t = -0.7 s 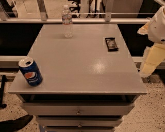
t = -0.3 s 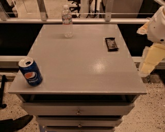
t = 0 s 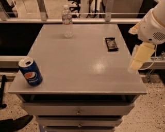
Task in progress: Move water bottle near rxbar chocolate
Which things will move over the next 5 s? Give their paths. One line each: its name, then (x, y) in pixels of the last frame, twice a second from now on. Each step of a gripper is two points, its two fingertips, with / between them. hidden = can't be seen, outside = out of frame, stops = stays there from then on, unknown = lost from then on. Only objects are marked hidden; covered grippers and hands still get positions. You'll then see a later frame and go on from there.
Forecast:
robot gripper: (131, 71)/(129, 31) (108, 60)/(111, 27) (98, 56)/(104, 25) (92, 54)/(100, 24) (80, 50)/(92, 24) (73, 44)/(86, 22) (67, 39)/(81, 19) (62, 34)/(75, 17) (59, 30)/(72, 16) (58, 28)/(69, 17) (62, 25)/(69, 19)

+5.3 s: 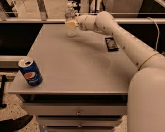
clear plastic water bottle: (71, 20) (78, 16) (91, 16) (102, 17) (109, 19) (114, 21) stops
robot gripper: (66, 23)/(69, 19) (74, 20)/(77, 15) (86, 20)/(89, 15) (97, 21)/(100, 17) (104, 22)/(106, 18) (108, 24)/(110, 20) (108, 25)/(110, 21) (108, 26)/(110, 21) (108, 27)/(111, 21) (104, 30)/(113, 20) (108, 34)/(123, 23)

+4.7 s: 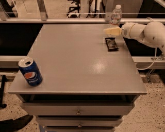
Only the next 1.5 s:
robot gripper: (104, 31)/(113, 20) (110, 36)/(128, 24) (122, 41)/(141, 26) (131, 45)/(149, 27)

